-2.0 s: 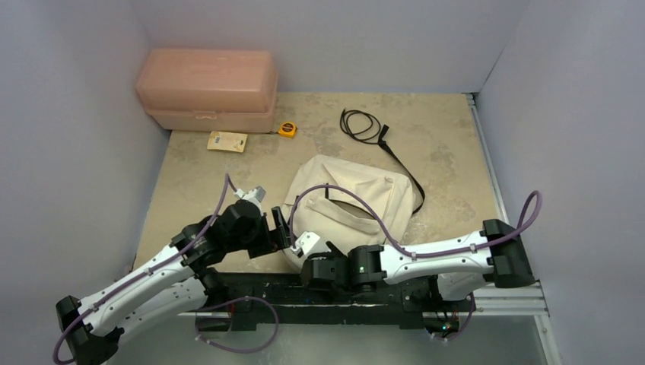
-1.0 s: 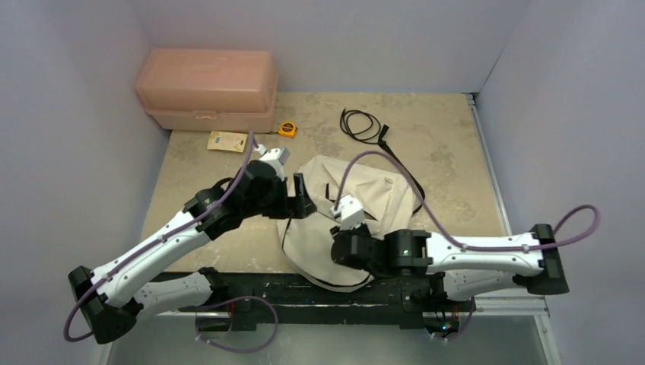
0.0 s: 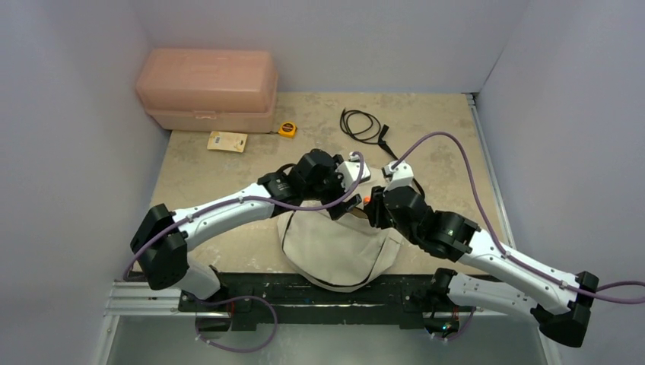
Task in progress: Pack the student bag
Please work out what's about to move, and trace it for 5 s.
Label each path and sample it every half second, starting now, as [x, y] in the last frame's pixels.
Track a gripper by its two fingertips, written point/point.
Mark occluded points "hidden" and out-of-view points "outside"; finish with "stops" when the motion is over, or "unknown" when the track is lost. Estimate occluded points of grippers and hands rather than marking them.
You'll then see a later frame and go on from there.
small orange item: [368, 200] [366, 194] [342, 192] [344, 196] [344, 198] [349, 198] [351, 194] hidden hidden hidden hidden
robot's left gripper: [342, 182]/[353, 208] [341, 186]/[347, 198] [340, 189]/[342, 192] [342, 190]/[342, 191] [342, 191]/[343, 191] [342, 193]/[342, 194] [345, 194]/[345, 195] [328, 189]/[345, 198] [234, 177]/[252, 156] [232, 165]/[234, 143] [231, 149]/[231, 140]
robot's right gripper: [366, 207]/[374, 205] [359, 203]/[367, 199] [341, 199]/[348, 194] [344, 203]/[353, 198] [338, 201]/[367, 197] [347, 212]/[349, 211] [352, 191]/[355, 191] [351, 207]/[366, 203] [346, 203]/[364, 196] [352, 200]/[370, 193] [354, 200]/[373, 193]

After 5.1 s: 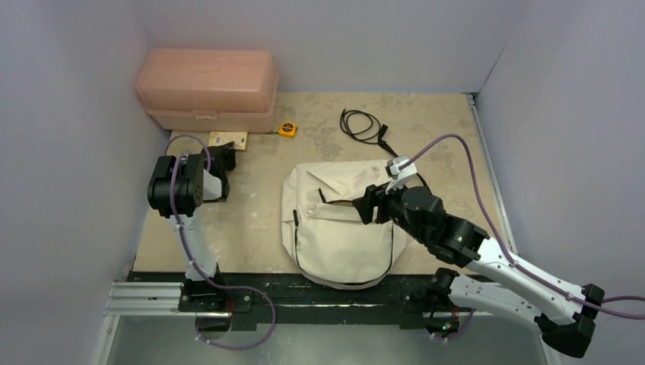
small yellow notebook: [228, 140] [228, 140] [255, 167] [292, 213] [328, 244] [346, 234] [343, 217] hidden hidden hidden hidden
robot's left gripper: [232, 148]/[232, 143] [232, 148]/[232, 147] [243, 165]/[243, 164] [288, 229]/[289, 229] [324, 258]/[324, 258] [337, 240]/[338, 239] [337, 231]/[337, 231] [348, 207]/[348, 207] [339, 203]/[339, 202] [344, 197]/[345, 196] [349, 216]/[358, 208]
robot's right gripper: [354, 200]/[372, 192] [351, 202]/[370, 194] [346, 203]/[367, 187] [343, 210]/[355, 196] [351, 198]/[351, 198] [351, 199]/[351, 199] [350, 199]/[350, 199] [345, 199]/[345, 199] [342, 199]/[342, 199] [346, 199]/[346, 199] [349, 196]/[349, 196]

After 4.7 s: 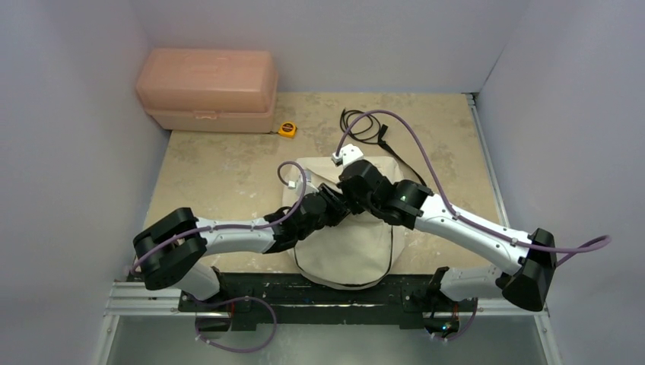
beige canvas backpack: [346, 220] [345, 221] [345, 221] [345, 222] [348, 221] [352, 221] [374, 217] [383, 218] stops
robot's left gripper: [354, 205]/[359, 200] [335, 229]/[347, 221] [277, 225]/[296, 215] [285, 228]/[307, 218] [298, 228]/[312, 221] [304, 230]/[311, 224] [294, 231]/[305, 224] [331, 190]/[350, 188] [349, 200]/[369, 201] [361, 199]/[361, 200] [352, 198]/[353, 198]
robot's right gripper: [349, 197]/[349, 197] [343, 206]/[351, 201] [316, 212]/[336, 197] [313, 191]/[330, 187] [326, 193]/[326, 193] [347, 192]/[347, 192] [392, 188]/[392, 188] [379, 190]/[379, 190] [377, 190]/[377, 190] [381, 191]/[381, 191] [414, 187]/[414, 187]

